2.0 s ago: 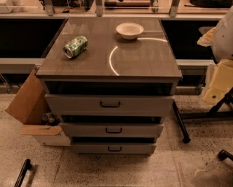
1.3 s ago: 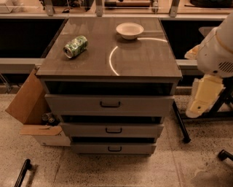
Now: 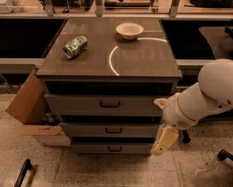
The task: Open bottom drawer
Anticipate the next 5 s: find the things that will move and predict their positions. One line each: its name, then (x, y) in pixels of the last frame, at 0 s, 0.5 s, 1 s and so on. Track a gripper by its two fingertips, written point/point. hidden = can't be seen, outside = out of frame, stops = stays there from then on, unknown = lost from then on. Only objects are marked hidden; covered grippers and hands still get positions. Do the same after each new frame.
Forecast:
robot gripper with yellow fingers: (154, 102)/(154, 154) (144, 116)/(148, 165) (134, 133)/(140, 180) (130, 138)/(135, 183) (130, 139)/(135, 182) (130, 142)/(136, 181) (131, 144)/(138, 180) (131, 146)/(137, 180) (131, 146)/(137, 179) (133, 145)/(139, 177) (132, 143)/(138, 174)

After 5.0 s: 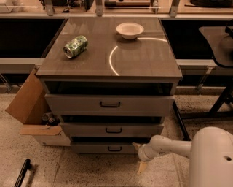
grey bottom drawer with black handle: (113, 147) (113, 147) (113, 147) (113, 147) (113, 148) (113, 156) (112, 160) (112, 162) stops
robot gripper with yellow fingers: (132, 143)/(138, 174) (132, 141)/(138, 171) (132, 140)/(138, 168) (133, 140)/(136, 166) (133, 143)/(133, 162) (133, 159)/(134, 169) (133, 168)/(134, 176) (132, 171)/(133, 179) stops

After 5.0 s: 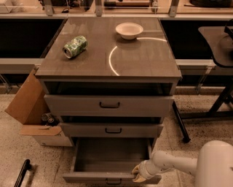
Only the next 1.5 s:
robot gripper with yellow fingers: (132, 172)/(133, 180) (131, 169)/(133, 184) (139, 163)/(143, 186) (152, 156)/(158, 186)

